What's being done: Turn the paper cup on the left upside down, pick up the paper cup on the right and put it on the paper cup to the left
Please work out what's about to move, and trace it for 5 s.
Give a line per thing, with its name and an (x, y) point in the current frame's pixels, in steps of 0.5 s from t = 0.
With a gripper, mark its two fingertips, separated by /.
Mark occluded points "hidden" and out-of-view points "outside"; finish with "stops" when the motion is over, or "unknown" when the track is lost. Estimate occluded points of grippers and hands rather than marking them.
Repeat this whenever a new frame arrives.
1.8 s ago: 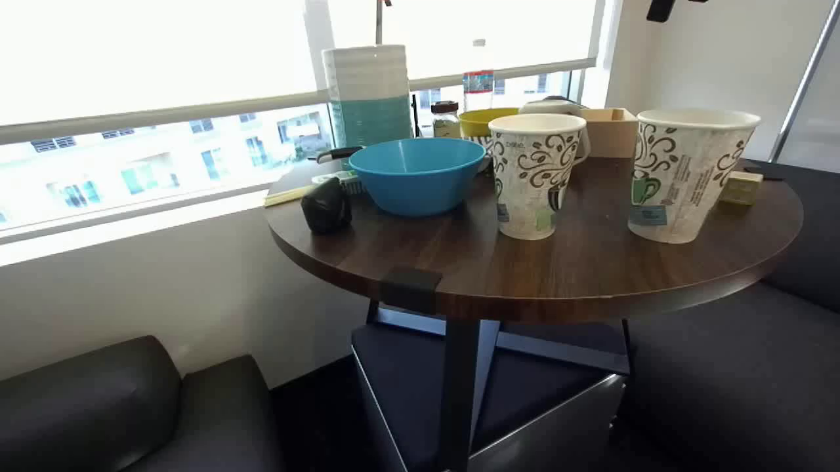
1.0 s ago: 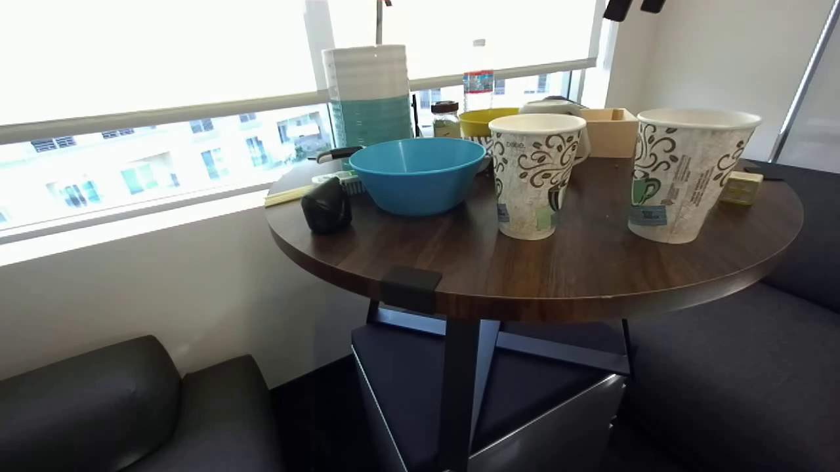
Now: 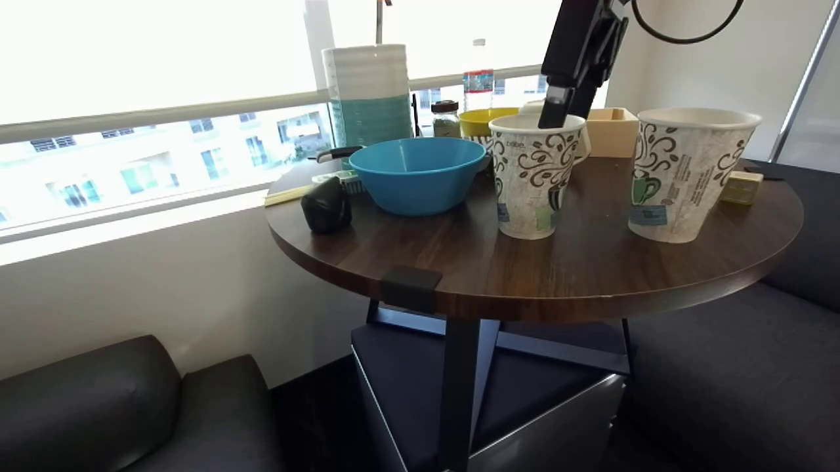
patterned paper cup: (533, 174) (533, 174) (541, 164) (549, 153) (554, 145) (548, 150) (542, 154) (538, 157) (535, 159) (527, 218) (538, 219)
gripper: (574, 123)/(550, 131) (558, 141)/(546, 147) (551, 135)/(550, 136) (562, 105)/(561, 106) (552, 117)/(552, 119) (543, 122)/(541, 131) (545, 104)/(536, 138) (551, 86)/(532, 119) (552, 90)/(535, 106) (564, 96)/(544, 103) (565, 98)/(544, 106)

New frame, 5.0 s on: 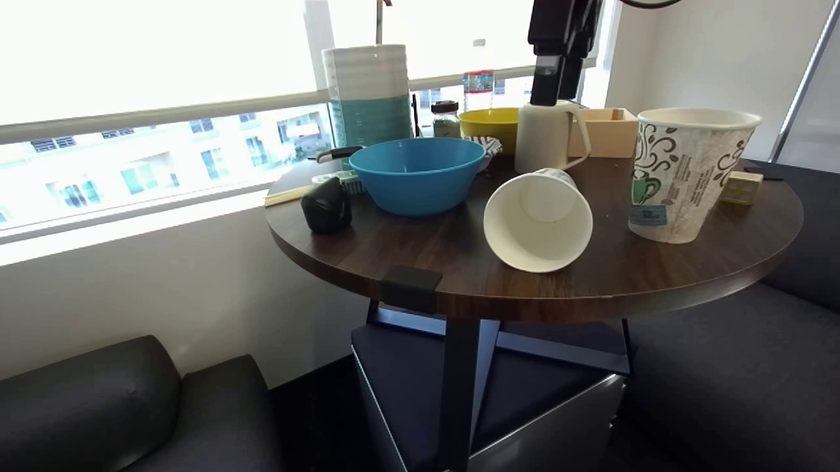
patterned paper cup: (538, 219) (536, 219) (534, 219) (534, 219) (533, 219) (551, 221) (573, 222) (581, 206) (572, 171) (531, 160) (501, 160)
gripper: (565, 98)/(544, 106) (575, 115)/(525, 129) (592, 135)/(516, 146) (582, 168)/(501, 174) (585, 181)/(505, 186) (574, 197)/(520, 199) (575, 197)/(522, 200) (573, 182)/(520, 186) (562, 128)/(512, 137) (504, 116)/(463, 124) (471, 116)/(438, 126)

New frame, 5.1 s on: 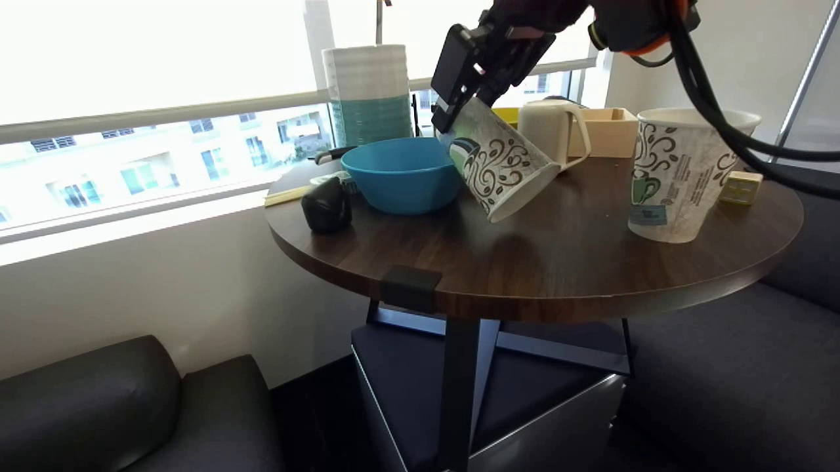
patterned paper cup: (500, 160) (508, 160) (521, 165) (528, 161) (536, 157) (536, 161) (534, 167) (533, 173) (571, 181) (581, 184) (581, 184)
gripper: (471, 115)/(438, 126) (476, 117)/(448, 130) (485, 122)/(459, 138) (495, 124)/(469, 143) (505, 121)/(483, 135) (501, 94)/(478, 103) (489, 101)/(466, 109) (489, 109)/(458, 119) (497, 96)/(463, 105) (546, 43)/(506, 54) (656, 22)/(601, 37)

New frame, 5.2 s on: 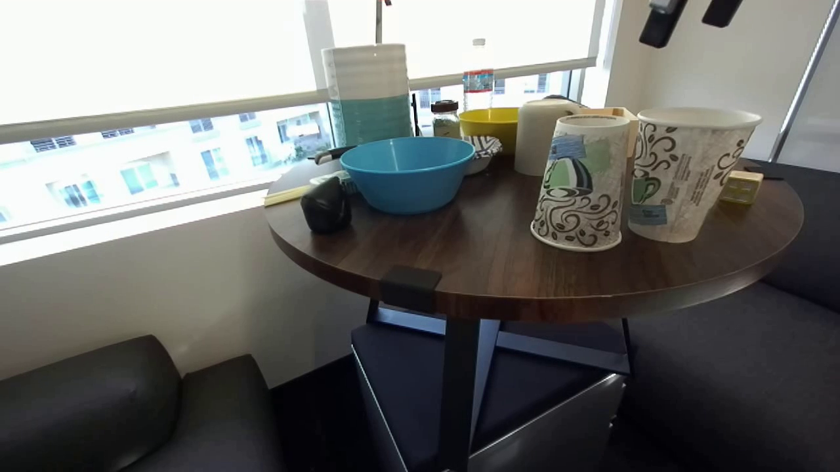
patterned paper cup: (684, 173) (684, 173) (684, 173) (694, 142) (711, 89) (729, 36) (680, 33) (627, 33) (607, 31) (616, 34) (617, 40)
gripper: (712, 24)/(653, 43) (759, 70)/(700, 92) (750, 135)/(711, 150) (713, 147)/(706, 148) (719, 121)/(717, 122) (779, 2)/(777, 2) outside outside (643, 4)/(641, 3) outside (656, 10)/(654, 11)

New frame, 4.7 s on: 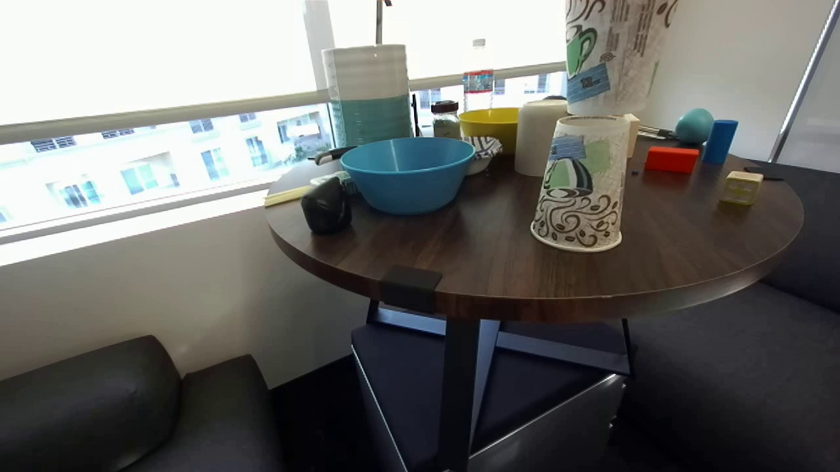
patterned paper cup: (621, 38) (614, 41) (608, 44) (603, 44) (602, 46) (602, 46) (602, 46) (608, 40) (610, 45) stops
gripper: (661, 3)/(658, 3) (651, 17)/(649, 17) (646, 18)/(643, 18) (643, 16)/(640, 16) (642, 19)/(639, 19) (641, 20)/(639, 20) (642, 20)/(639, 20) (646, 12)/(643, 12) (647, 18)/(644, 18) (645, 19)/(643, 19) (643, 23)/(639, 23)

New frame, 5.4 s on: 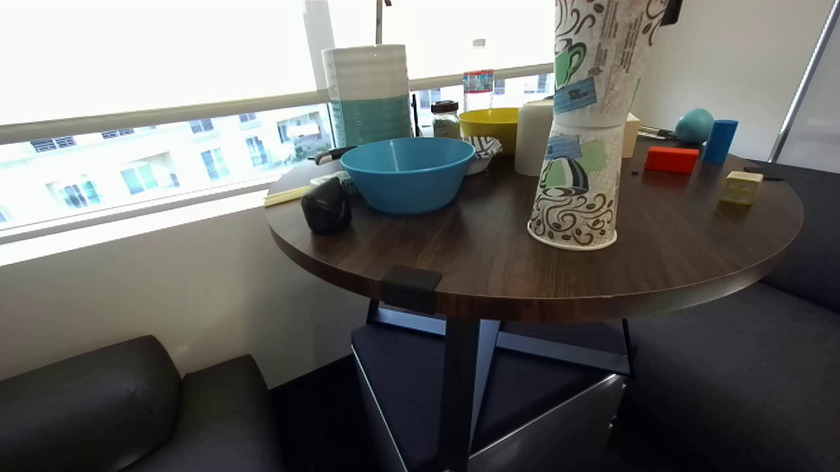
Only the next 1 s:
gripper: (662, 24)/(627, 23) outside outside

